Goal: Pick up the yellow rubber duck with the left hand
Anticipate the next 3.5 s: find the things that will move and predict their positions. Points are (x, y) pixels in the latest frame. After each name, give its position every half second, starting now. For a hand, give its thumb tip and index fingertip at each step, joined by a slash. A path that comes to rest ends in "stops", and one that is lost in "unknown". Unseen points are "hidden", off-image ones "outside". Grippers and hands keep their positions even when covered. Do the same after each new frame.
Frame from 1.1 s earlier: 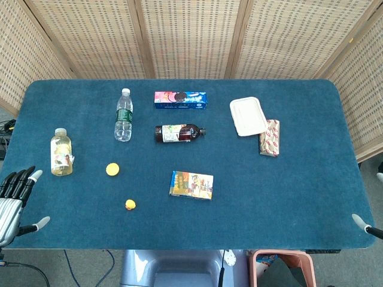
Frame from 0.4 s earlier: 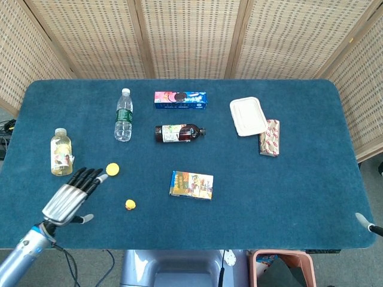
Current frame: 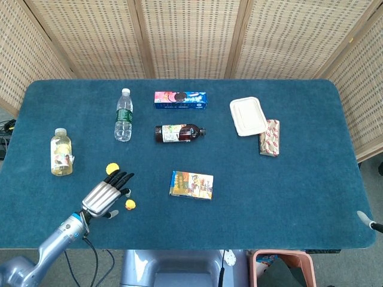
yellow rubber duck: (130, 204) (130, 204) (130, 204) (121, 178) (112, 169) stops
left robot hand: (117, 212)/(128, 196) (123, 211)/(132, 197) (126, 209)/(132, 199) (118, 183)/(122, 172) (110, 174)/(112, 164) (109, 174)/(112, 163) (109, 174)/(113, 153) (106, 174)/(109, 136)

